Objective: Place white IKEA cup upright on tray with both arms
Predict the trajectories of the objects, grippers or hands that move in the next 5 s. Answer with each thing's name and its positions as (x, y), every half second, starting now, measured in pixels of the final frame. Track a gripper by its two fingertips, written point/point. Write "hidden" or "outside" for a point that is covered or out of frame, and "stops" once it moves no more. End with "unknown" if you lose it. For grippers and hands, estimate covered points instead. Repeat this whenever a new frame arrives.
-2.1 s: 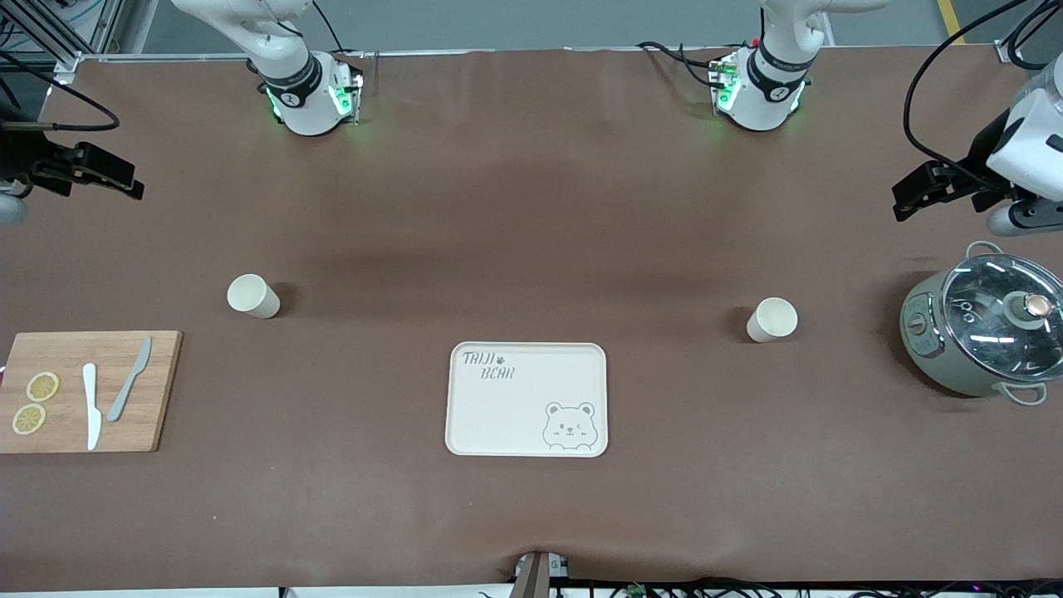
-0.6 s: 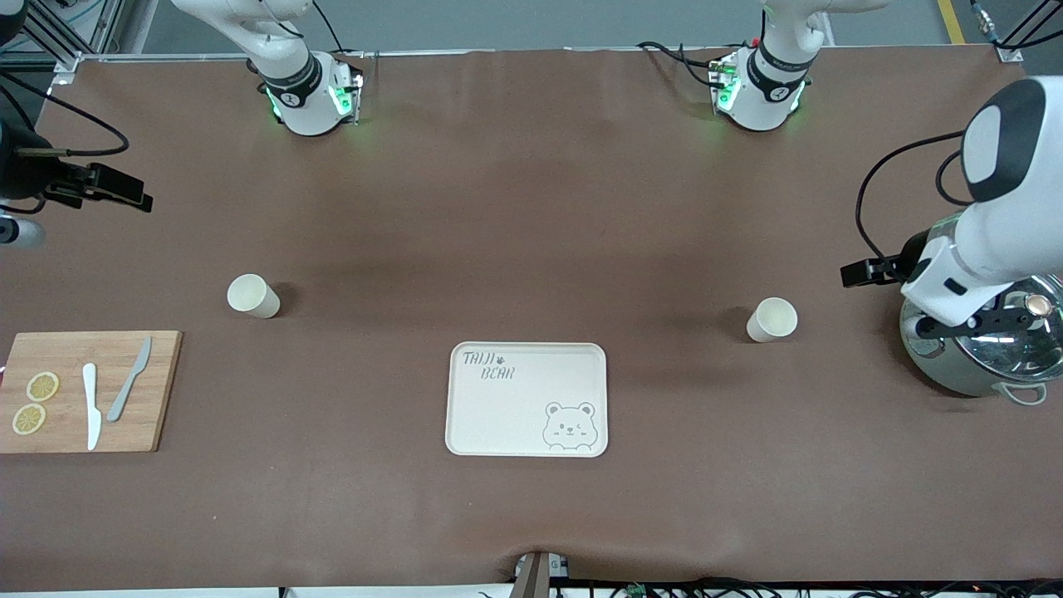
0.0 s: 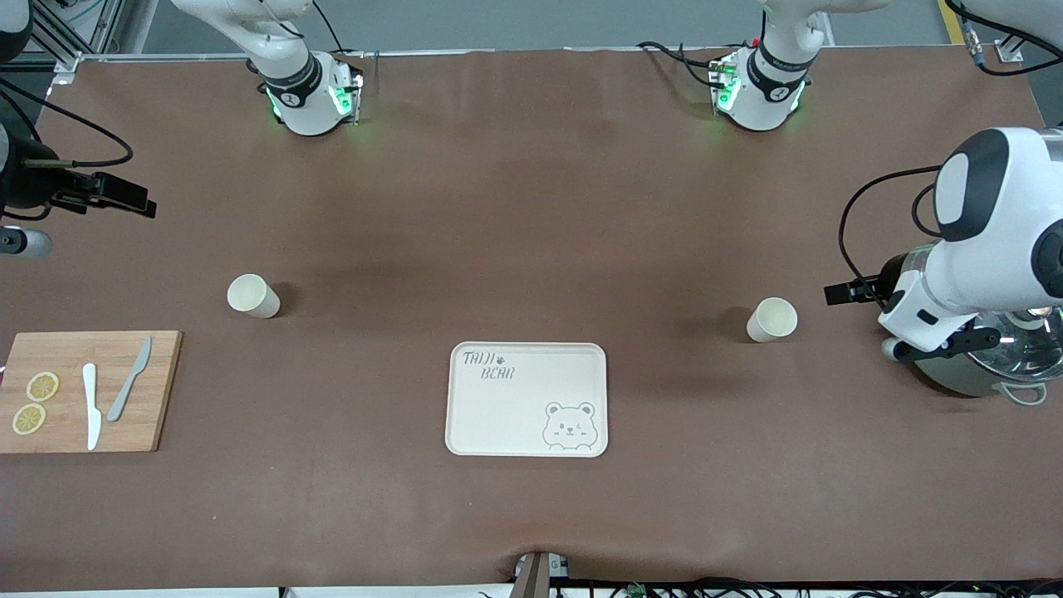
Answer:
white cup: (771, 319) (771, 319) (771, 319) (771, 319) (771, 319) (771, 319) (771, 319) (772, 319) (776, 319) (777, 329) (741, 359)
robot's left gripper: (832, 296)/(889, 285) (810, 304)/(864, 294) (791, 311)/(841, 302) (780, 312)/(826, 304) (776, 307)/(822, 299) (771, 306)/(815, 298) (770, 312)/(812, 305) (789, 313)/(802, 310) (792, 316)/(795, 315) (797, 324)/(799, 324) (759, 356)/(761, 356)
robot's right gripper: (90, 208)/(153, 211) (92, 208)/(154, 212) (108, 221)/(169, 225) (113, 226)/(173, 229) (113, 226)/(173, 229) (113, 225)/(173, 228) (116, 225)/(175, 228) (127, 229)/(184, 233) (129, 227)/(183, 233) (133, 242)/(187, 248) (158, 290)/(208, 296)

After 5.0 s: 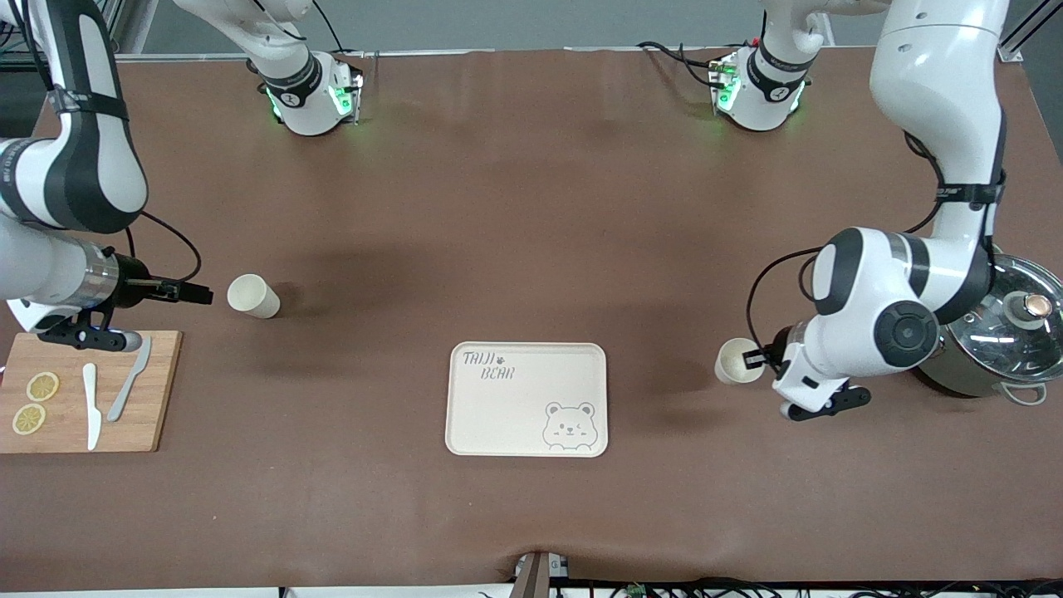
white cup: (252, 296) (252, 296) (252, 296) (253, 295) (255, 295) (256, 294) (284, 301) (384, 313) (431, 335) (464, 359) (475, 367)
white cup: (739, 360) (681, 388) (627, 388) (606, 383) (590, 378) (573, 374) stops
robot's left gripper: (757, 357)/(759, 357) (698, 383)/(700, 383) (642, 379)/(644, 378) (605, 365)/(607, 363) (597, 366)/(599, 365) (584, 364)/(586, 362) (577, 380)/(602, 362) (646, 401)/(692, 376) (767, 391)/(818, 367) (842, 344)/(899, 324) (915, 331)/(974, 312)
robot's right gripper: (159, 291)/(208, 297) (174, 280)/(220, 287) (170, 288)/(214, 293) (197, 275)/(225, 278) (221, 278)/(240, 281) (239, 288)/(240, 288) (262, 291)/(263, 291) (372, 296)/(373, 298) (468, 341)/(468, 342) (477, 351)/(478, 353) (473, 339)/(481, 372)

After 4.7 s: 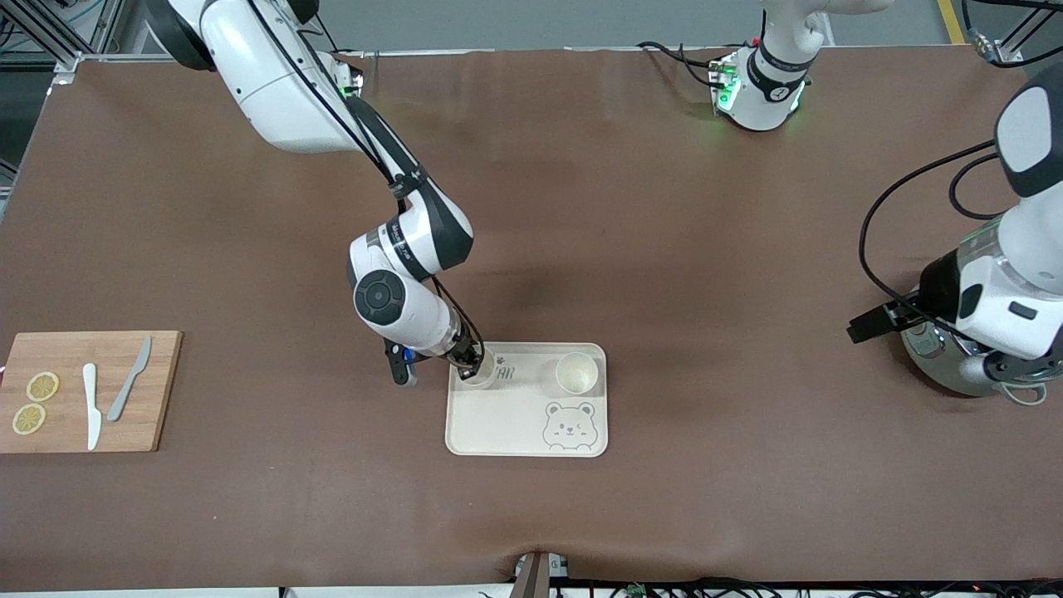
robot's left gripper: (855, 336)/(912, 316) (935, 330)/(994, 310) (967, 300)/(1031, 284) (937, 260)/(1003, 249) (903, 213)/(971, 205) (897, 190)/(963, 182) (897, 180)/(964, 173) (898, 181)/(965, 173) (888, 173)/(957, 167) (899, 174)/(968, 167) (898, 191)/(967, 184)
robot's right gripper: (474, 347)/(477, 358) (474, 336)/(482, 379) (465, 325)/(474, 372) (413, 321)/(424, 373) (323, 283)/(349, 329) (247, 245)/(289, 276) (158, 206)/(211, 220) (100, 207)/(161, 207) (72, 216)/(141, 207) (73, 207)/(141, 199) (69, 208)/(138, 199)

